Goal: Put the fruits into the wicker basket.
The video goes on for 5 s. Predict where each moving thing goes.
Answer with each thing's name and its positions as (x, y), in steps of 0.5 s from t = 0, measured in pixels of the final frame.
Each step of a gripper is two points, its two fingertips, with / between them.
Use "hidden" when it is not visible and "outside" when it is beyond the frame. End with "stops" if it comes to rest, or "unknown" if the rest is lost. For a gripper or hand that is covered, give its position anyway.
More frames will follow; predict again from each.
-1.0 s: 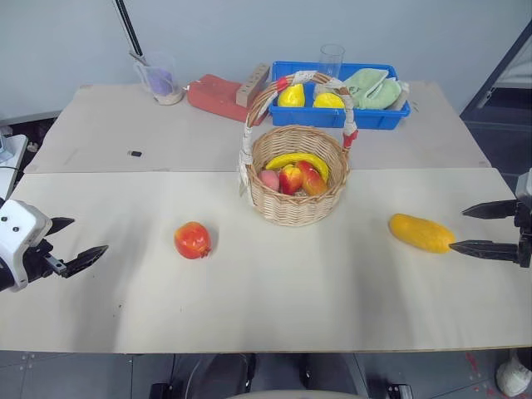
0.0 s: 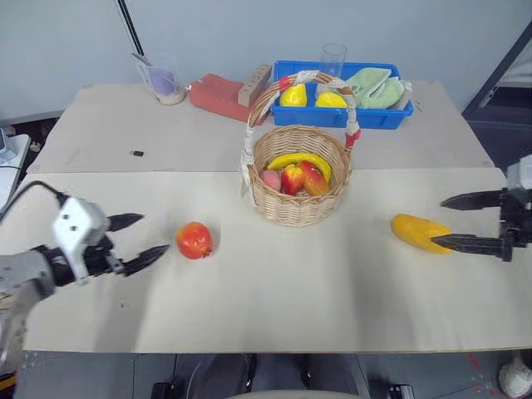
red pomegranate: (193, 240) (190, 237) (192, 235) (306, 169) (305, 179) (304, 189) (300, 195) (296, 194) stops
yellow papaya: (422, 233) (422, 233) (422, 233) (422, 233) (422, 233) (422, 233) (421, 229) (401, 210) (325, 172) (288, 169) (277, 170)
left gripper: (145, 216)/(170, 245) (184, 219)/(206, 244) (190, 219)/(214, 241) (306, 145)/(327, 185) (314, 162)/(328, 207) (323, 179)/(330, 230) (309, 206)/(308, 259) (267, 188)/(273, 239) (237, 173)/(248, 223) (231, 168)/(246, 217) (234, 167)/(250, 215)
right gripper: (440, 204)/(430, 239) (373, 203)/(375, 250) (365, 197)/(367, 245) (373, 188)/(370, 238) (399, 197)/(390, 240) (425, 207)/(409, 242) (426, 220)/(411, 249) (407, 198)/(391, 229) (332, 160)/(314, 191) (311, 146)/(294, 183) (359, 123)/(330, 153)

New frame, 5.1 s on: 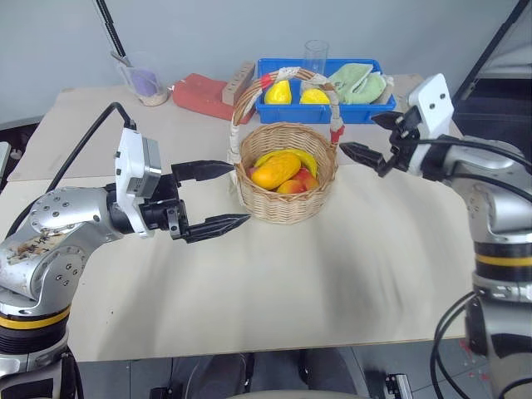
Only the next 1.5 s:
red pomegranate: (295, 194) (295, 194) (310, 177) (327, 161)
yellow papaya: (276, 170) (276, 170) (307, 154) (342, 138)
wicker basket: (288, 160) (288, 160) (318, 145) (350, 133)
left gripper: (235, 167)/(251, 215) (237, 168)/(254, 216) (234, 165)/(252, 211) (232, 156)/(252, 201)
right gripper: (371, 117)/(339, 145) (336, 132)/(320, 141) (366, 128)/(358, 131) (401, 126)/(395, 128)

